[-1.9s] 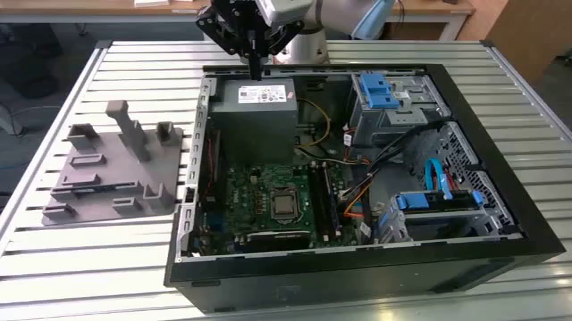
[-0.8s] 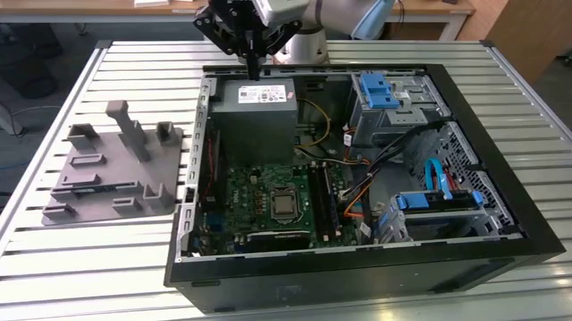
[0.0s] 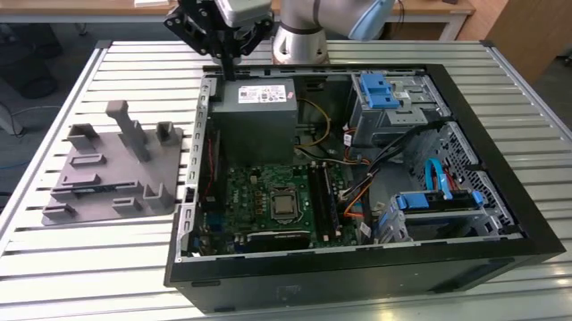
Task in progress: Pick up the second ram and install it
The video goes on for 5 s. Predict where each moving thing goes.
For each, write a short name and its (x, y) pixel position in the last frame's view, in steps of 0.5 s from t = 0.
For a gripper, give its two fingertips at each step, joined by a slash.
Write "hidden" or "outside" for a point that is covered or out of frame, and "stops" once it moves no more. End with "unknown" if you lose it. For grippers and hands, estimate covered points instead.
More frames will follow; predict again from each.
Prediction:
gripper: (232, 80)/(232, 80) (216, 80)/(216, 80) (201, 80)/(201, 80) (185, 81)/(185, 81) (169, 81)/(169, 81) (154, 81)/(154, 81) (142, 82)/(142, 82) (130, 82)/(129, 82) (117, 83)/(117, 83) (104, 83)/(104, 83) (93, 83)/(93, 83)

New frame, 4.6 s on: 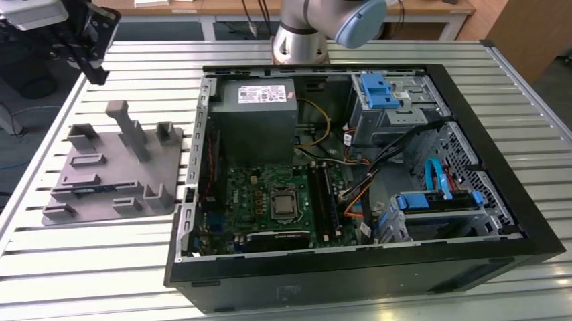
gripper: (102, 83)/(102, 83) (91, 83)/(91, 83) (79, 84)/(78, 84) (69, 85)/(69, 85) (61, 86)/(61, 86) (53, 86)/(53, 86) (45, 87)/(45, 87) (38, 87)/(38, 87) (31, 88)/(31, 88) (27, 89)/(27, 89) (26, 91)/(26, 91)

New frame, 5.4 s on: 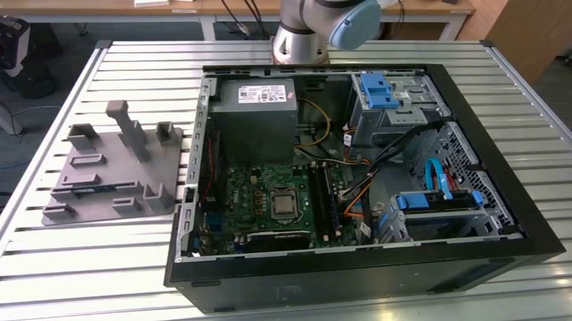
gripper: (26, 91)/(26, 91) (27, 92)/(27, 92) (28, 94)/(28, 94) (30, 96)/(30, 96) (32, 98)/(32, 98) (34, 100)/(34, 100) (36, 103)/(36, 103) (37, 104)/(37, 104) (39, 106)/(39, 106) (40, 108)/(40, 108) (42, 110)/(42, 110)

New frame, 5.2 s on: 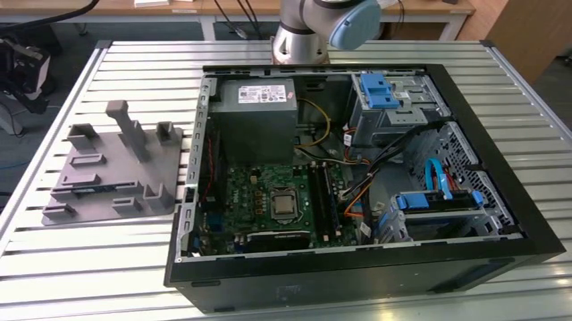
gripper: (43, 111)/(43, 111) (44, 113)/(44, 113) (46, 115)/(46, 115) (48, 117)/(47, 117) (49, 118)/(49, 118) (50, 120)/(50, 120) (52, 122)/(52, 122) (53, 123)/(53, 123) (54, 124)/(54, 124) stops

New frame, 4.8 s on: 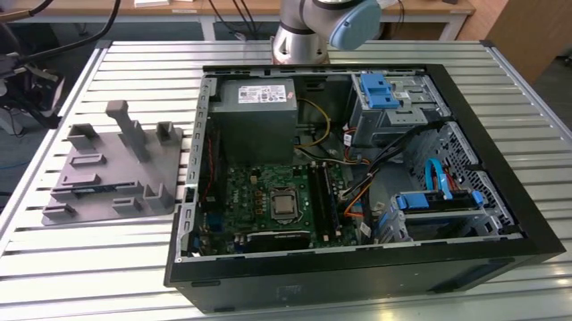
gripper: (56, 126)/(56, 126) (57, 128)/(57, 128) (58, 129)/(58, 129) (59, 130)/(59, 130) (60, 132)/(60, 132) (61, 133)/(61, 133) (62, 134)/(62, 134) (63, 135)/(63, 135) (64, 137)/(64, 137) stops

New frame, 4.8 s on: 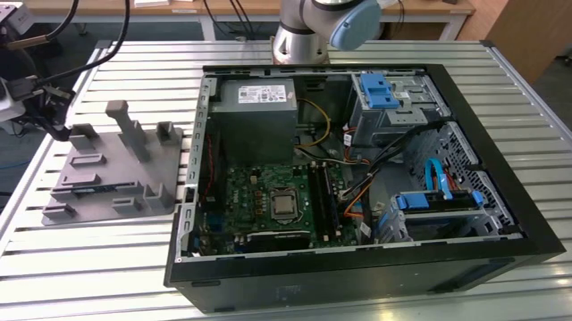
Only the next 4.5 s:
gripper: (66, 139)/(66, 139) (67, 140)/(67, 140) (69, 142)/(69, 142) (71, 146)/(71, 146) (68, 153)/(68, 153) (71, 159)/(71, 159) (77, 161)/(77, 161) (83, 165)/(83, 165) (88, 171)/(88, 171) (93, 177)/(93, 177)

